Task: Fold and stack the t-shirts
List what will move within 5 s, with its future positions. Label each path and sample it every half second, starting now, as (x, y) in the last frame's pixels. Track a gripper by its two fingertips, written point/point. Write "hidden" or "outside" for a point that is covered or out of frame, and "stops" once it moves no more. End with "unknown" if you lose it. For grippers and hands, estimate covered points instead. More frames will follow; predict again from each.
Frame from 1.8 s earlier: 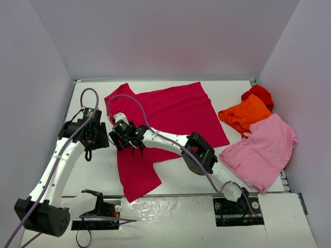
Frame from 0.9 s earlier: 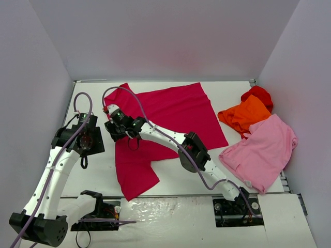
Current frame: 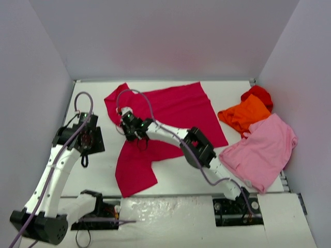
left gripper: (87, 153)/(104, 150) (88, 153)/(105, 150) (88, 153)/(105, 150) (88, 154)/(105, 151) (89, 152)/(106, 150) (92, 148)/(109, 144) (101, 143)/(116, 139) (114, 137)/(127, 135) (119, 135)/(130, 132) (123, 132)/(133, 128) (126, 130)/(133, 127)
right gripper: (125, 135)/(129, 141) (135, 131)/(138, 137) (132, 126)/(134, 135) (115, 125)/(118, 140) (120, 131)/(122, 143) (124, 133)/(127, 140) (133, 125)/(136, 131) (145, 111)/(149, 118) (150, 117)/(153, 124) (154, 124)/(156, 131) (154, 127)/(156, 132)

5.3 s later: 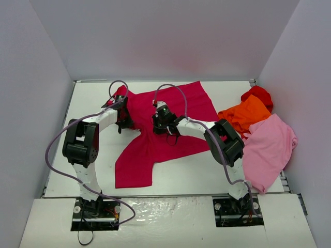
crimson t-shirt: (163, 128) (162, 128) (158, 128) (157, 128) (157, 129) (157, 129) (157, 129) (157, 128) (160, 123) (161, 122) (162, 121)
left gripper: (129, 128)/(132, 127) (116, 118)/(119, 117) (97, 116)/(99, 115) (93, 119)/(99, 117) (95, 127)/(110, 120) (94, 133)/(110, 126) (92, 135)/(108, 128) (92, 137)/(108, 130) (97, 150)/(116, 141) (105, 151)/(124, 144) (110, 151)/(129, 145)
right gripper: (154, 129)/(156, 133) (155, 130)/(157, 133) (157, 128)/(158, 132) (157, 128)/(159, 132) (150, 134)/(153, 141) (118, 156)/(127, 173) (112, 164)/(121, 180) (121, 172)/(125, 177) (141, 141)/(143, 145) (148, 138)/(150, 142) (155, 137)/(158, 140)

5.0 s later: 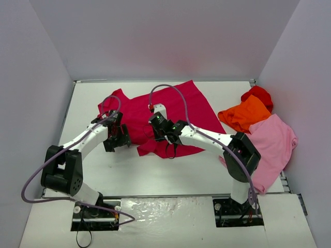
crimson t-shirt: (162, 121) (163, 121) (163, 121) (163, 121) (163, 120) (162, 121) (160, 123) (157, 126) (157, 127) stops
left gripper: (110, 151)/(129, 145) (112, 151)/(131, 147) (118, 142)/(135, 138) (127, 141)/(133, 139) (125, 134)/(129, 133) (120, 128)/(124, 127) (114, 124)/(118, 123) (113, 123)/(116, 122) (112, 125)/(116, 124) (111, 128)/(117, 126) (108, 129)/(117, 126)
right gripper: (155, 137)/(157, 141) (159, 135)/(161, 138) (162, 137)/(164, 140) (162, 138)/(164, 141) (162, 138)/(164, 142) (149, 147)/(152, 152) (129, 162)/(132, 167) (119, 158)/(127, 175) (122, 161)/(129, 175) (129, 168)/(132, 172) (134, 179)/(138, 182)

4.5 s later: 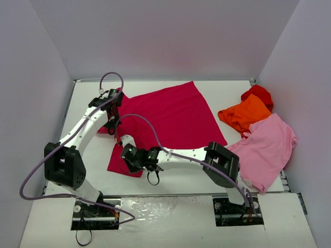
crimson t-shirt: (157, 127) (156, 129) (156, 131) (155, 133) (155, 133) (154, 133) (153, 132) (149, 129) (145, 126) stops
left gripper: (111, 128)/(117, 126) (108, 129)/(117, 126) (104, 130)/(118, 126) (102, 129)/(118, 125) (104, 122)/(116, 120) (106, 116)/(114, 114) (107, 109)/(112, 107) (107, 100)/(111, 99) (101, 97)/(109, 92) (96, 97)/(109, 87) (101, 125)/(117, 112)
right gripper: (129, 168)/(132, 172) (134, 179)/(138, 182) (139, 189)/(143, 193) (144, 192)/(148, 197) (151, 173)/(154, 177) (159, 154)/(161, 158) (165, 138)/(167, 142) (162, 141)/(164, 145) (154, 147)/(157, 152) (151, 147)/(154, 151) (179, 125)/(180, 143)

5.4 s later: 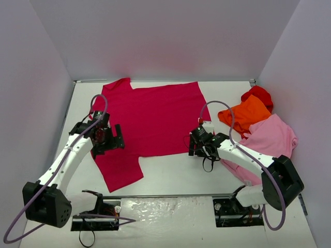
left gripper: (100, 154)/(123, 148) (100, 161)/(124, 156) (113, 173)/(136, 169) (109, 180)/(134, 176) (105, 184)/(131, 180) (107, 184)/(130, 181) (112, 184)/(127, 182) (112, 191)/(134, 188) (123, 179)/(144, 181) (124, 178)/(142, 181) (123, 178)/(139, 183)
right gripper: (191, 137)/(190, 155) (203, 130)/(200, 145) (204, 127)/(202, 142) (206, 128)/(203, 142) (210, 131)/(207, 143) (212, 136)/(210, 141) stops

